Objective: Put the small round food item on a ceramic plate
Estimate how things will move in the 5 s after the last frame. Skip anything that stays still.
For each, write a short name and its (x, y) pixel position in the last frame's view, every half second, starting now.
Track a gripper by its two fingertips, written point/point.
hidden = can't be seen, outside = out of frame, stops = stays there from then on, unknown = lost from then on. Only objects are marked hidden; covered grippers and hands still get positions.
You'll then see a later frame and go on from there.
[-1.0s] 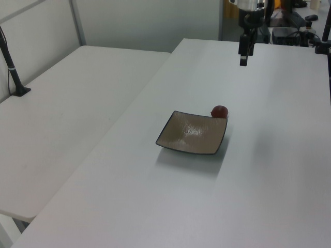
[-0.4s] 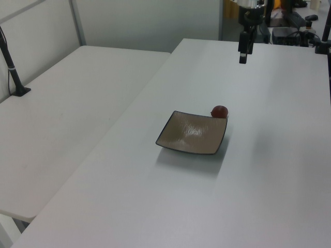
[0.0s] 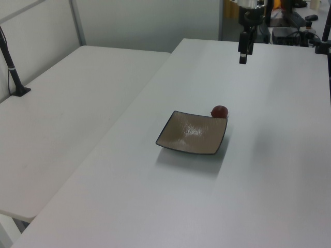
small round dark red food item: (219, 113) (219, 113) (219, 113) (219, 113) (219, 113) (219, 112) (215, 105) (217, 88) (209, 92) (198, 117) (194, 134)
gripper: (249, 55)/(243, 64) (236, 64)/(229, 73) (229, 82)/(222, 91) (225, 100)/(219, 111) (222, 106)/(216, 118) (220, 112)/(217, 117) (216, 104)/(213, 109) (218, 86)/(215, 91) (211, 92)/(207, 96) (199, 117)/(195, 121) (198, 125)/(190, 135)

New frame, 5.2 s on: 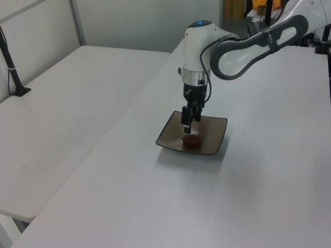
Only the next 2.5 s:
gripper: (197, 122)/(188, 133) (203, 107)/(194, 119) (228, 81)/(224, 95) (247, 73)/(244, 87) (255, 67)/(251, 80) (256, 65)/(253, 76)

